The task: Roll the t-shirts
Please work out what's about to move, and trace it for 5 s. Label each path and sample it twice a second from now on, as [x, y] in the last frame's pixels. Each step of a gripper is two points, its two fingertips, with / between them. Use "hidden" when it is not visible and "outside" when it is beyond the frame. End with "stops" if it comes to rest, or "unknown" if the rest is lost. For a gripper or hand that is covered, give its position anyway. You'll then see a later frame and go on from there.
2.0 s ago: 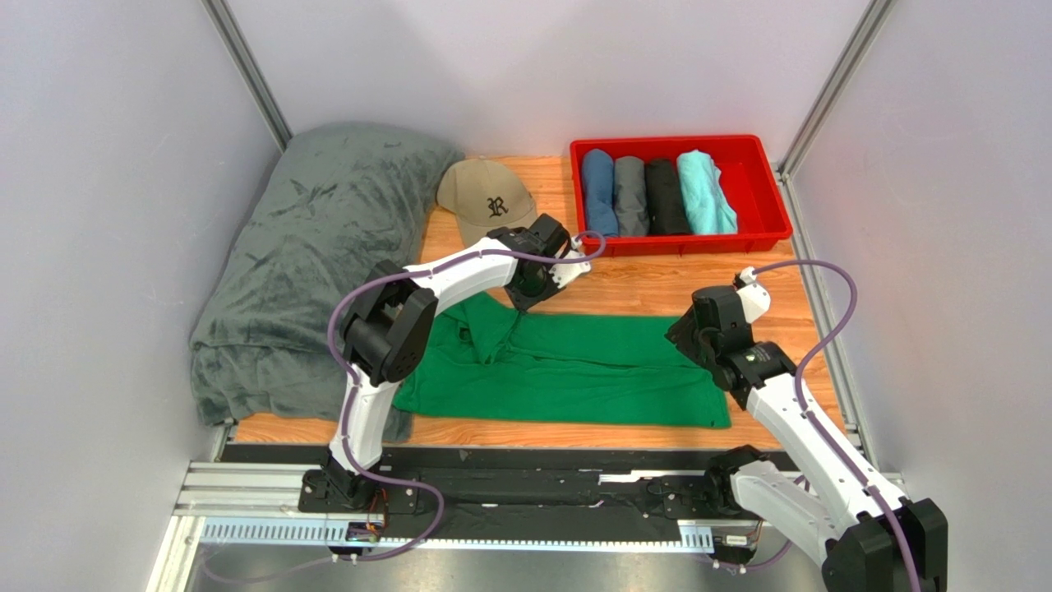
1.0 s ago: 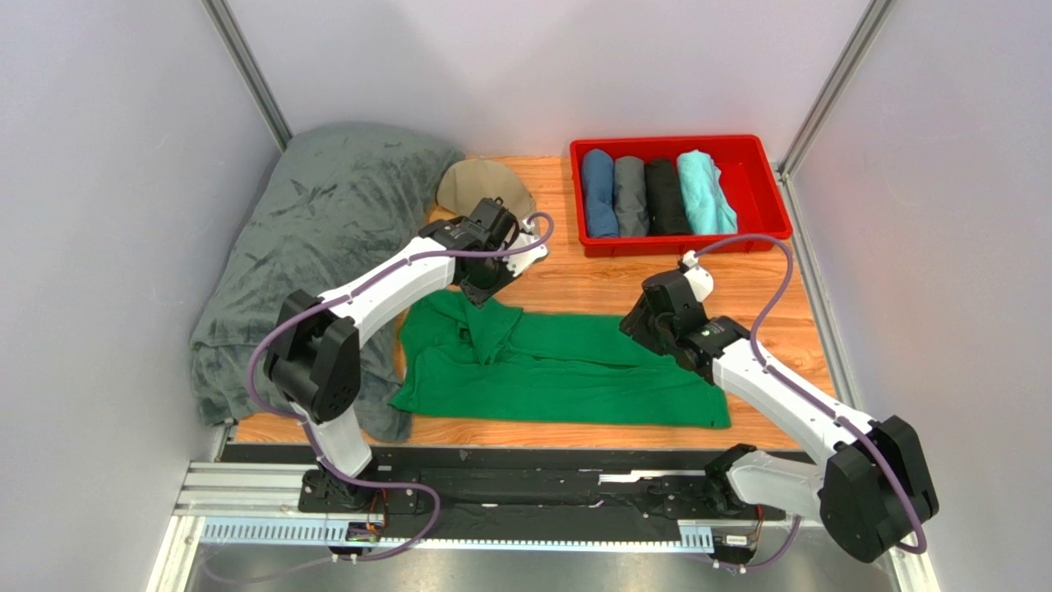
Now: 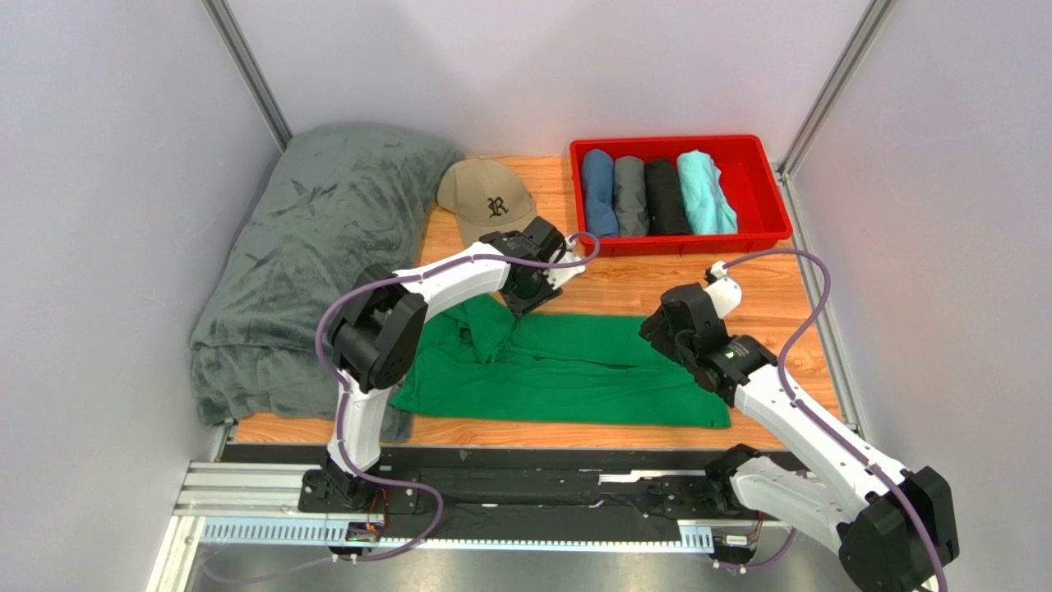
robot's left gripper: [515, 302]/[522, 314] [518, 310]/[518, 310] [497, 294]/[497, 294] [456, 319]/[456, 319] [436, 321]/[436, 321] [442, 336]/[442, 336] [443, 337]/[443, 337] [442, 337]/[442, 337] [436, 337]/[436, 337] [434, 352]/[434, 352] [434, 370]/[434, 370]
robot's right gripper: [645, 325]/[660, 335] [645, 326]/[660, 336] [639, 329]/[654, 338] [588, 322]/[603, 330] [531, 331]/[545, 337] [475, 357]/[489, 363] [473, 359]/[487, 365] [482, 369]/[483, 369] [491, 362]/[491, 362] stops

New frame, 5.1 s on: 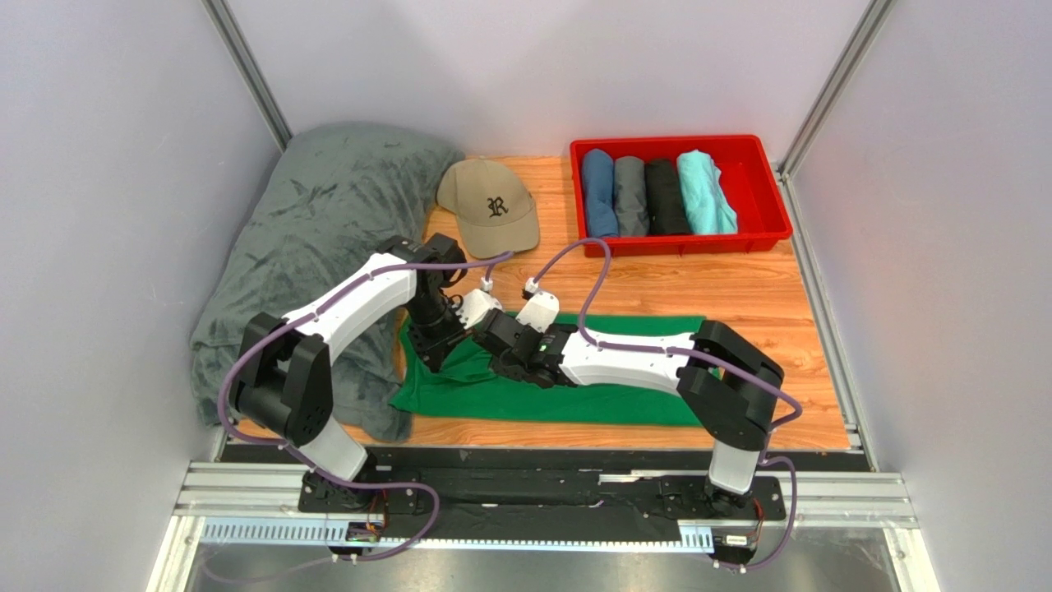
green t-shirt: [557, 368] [557, 368] [557, 368] [557, 368] [560, 362] [569, 344] stops
robot's left gripper: [436, 373]/[436, 373] [443, 374]/[445, 379] [458, 340]/[461, 345] [470, 349]/[470, 349] [476, 338]/[476, 338] [492, 294]/[499, 300] [440, 255]/[459, 262] [430, 270]/[460, 278] [435, 279]/[461, 285] [440, 284]/[460, 288] [439, 292]/[458, 296]
robot's right gripper: [499, 361]/[499, 361] [505, 361]/[505, 361] [507, 358]/[518, 361] [587, 350]/[598, 354] [654, 348]/[666, 355] [660, 338]/[674, 347] stops

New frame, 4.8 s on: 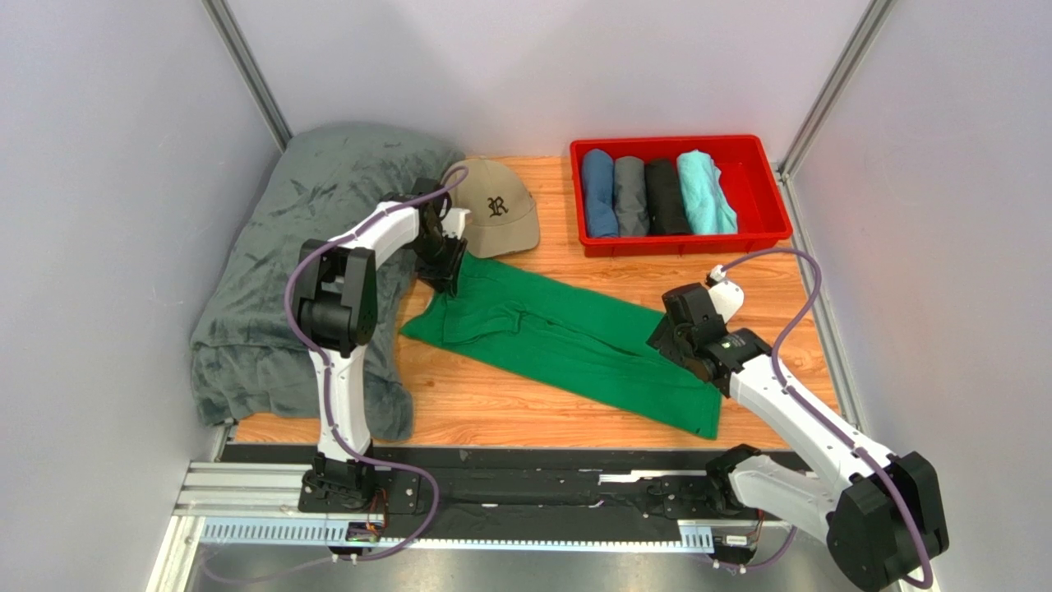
robot's left gripper: [447, 293]/[456, 295] [430, 296]/[455, 302] [437, 291]/[457, 295] [436, 294]/[455, 298] [430, 295]/[448, 300] [438, 296]/[438, 296] [432, 283]/[432, 283] [440, 253]/[440, 253] [431, 268]/[445, 277] [447, 255]/[462, 265] [503, 314]/[511, 323]
robot's right gripper: [656, 337]/[675, 349] [657, 337]/[676, 348] [658, 341]/[677, 353] [658, 343]/[676, 354] [656, 344]/[675, 355] [656, 342]/[674, 353] [656, 343]/[674, 354] [657, 342]/[675, 355] [676, 349]/[692, 364] [691, 351]/[708, 367] [705, 340]/[716, 353]

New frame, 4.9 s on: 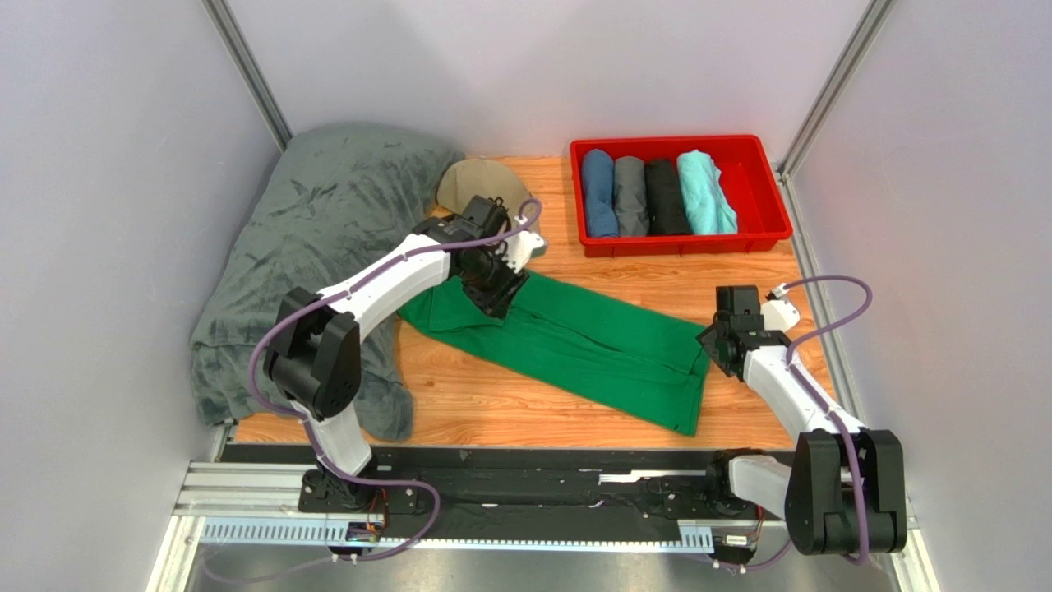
robot's left gripper: [493, 306]/[503, 316] [524, 342]/[531, 350] [521, 352]/[527, 360] [518, 356]/[524, 363] [518, 356]/[524, 363] [517, 357]/[522, 364] [517, 357]/[522, 363] [517, 357]/[522, 364] [556, 344]/[564, 357] [516, 280]/[529, 288] [473, 276]/[486, 280]
robot's right gripper: [708, 342]/[721, 356] [696, 337]/[706, 348] [698, 340]/[701, 344] [709, 335]/[709, 335] [697, 338]/[707, 349] [682, 362]/[691, 372] [692, 370]/[692, 370] [694, 373]/[701, 380] [715, 350]/[729, 368] [686, 344]/[700, 359] [652, 348]/[666, 360]

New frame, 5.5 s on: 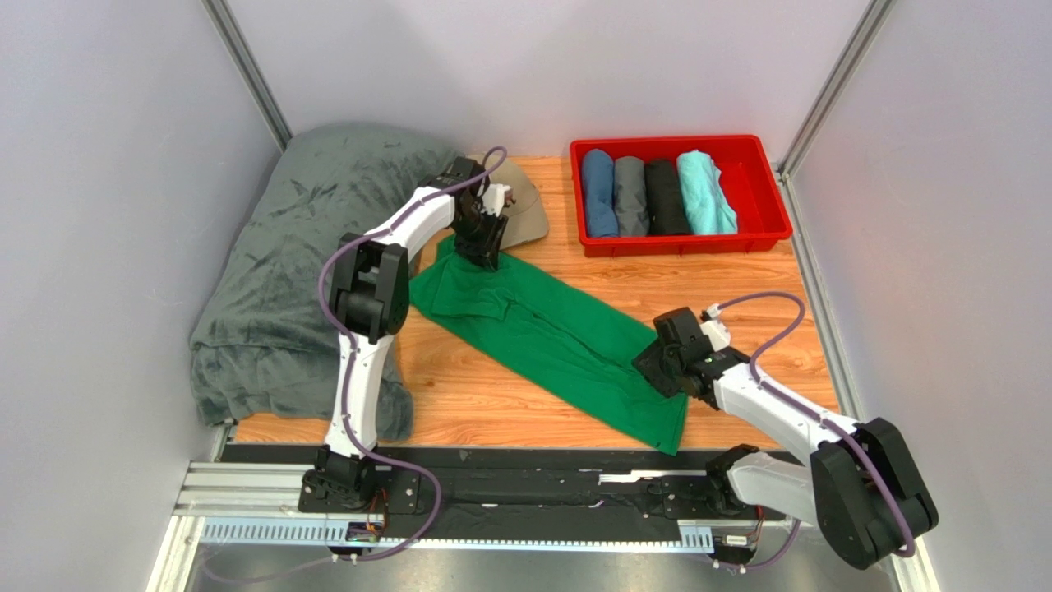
robot's left gripper: [485, 266]/[498, 269] [496, 257]/[514, 266] [525, 277]/[539, 291] [558, 389]/[569, 404] [597, 408]/[607, 425] [625, 431]/[637, 452] [631, 429]/[645, 451] [618, 413]/[633, 434] [571, 352]/[586, 373] [461, 183]/[484, 196] [453, 227]/[476, 240]
robot's right gripper: [634, 364]/[647, 377] [603, 364]/[619, 378] [675, 363]/[690, 383] [682, 362]/[696, 382] [690, 375]/[690, 375] [706, 371]/[706, 371] [696, 364]/[705, 380] [683, 380]/[695, 404] [682, 367]/[697, 388] [670, 335]/[689, 352] [667, 338]/[688, 354]

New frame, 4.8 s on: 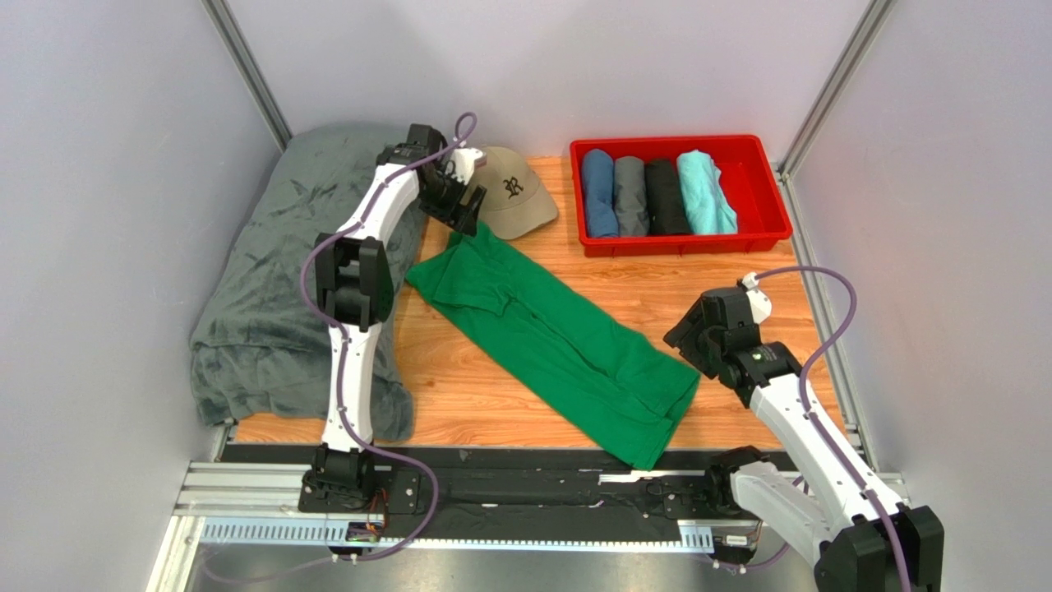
green t-shirt: [554, 347] [554, 347] [554, 347] [554, 347] [553, 343] [550, 335] [550, 329] [546, 315] [534, 295] stops
robot's left gripper: [452, 220]/[475, 234] [445, 232]/[470, 245] [444, 240]/[466, 250] [442, 247]/[461, 255] [452, 259]/[452, 259] [453, 239]/[453, 239] [464, 216]/[464, 216] [462, 183]/[462, 183] [454, 173]/[477, 197] [471, 222]/[488, 240] [516, 362]/[525, 381]
robot's right gripper: [668, 336]/[689, 352] [667, 342]/[687, 358] [666, 341]/[687, 358] [666, 340]/[687, 357] [666, 340]/[686, 356] [666, 338]/[686, 354] [666, 340]/[686, 356] [667, 342]/[687, 358] [660, 343]/[679, 359] [647, 345]/[664, 361] [641, 345]/[655, 358]

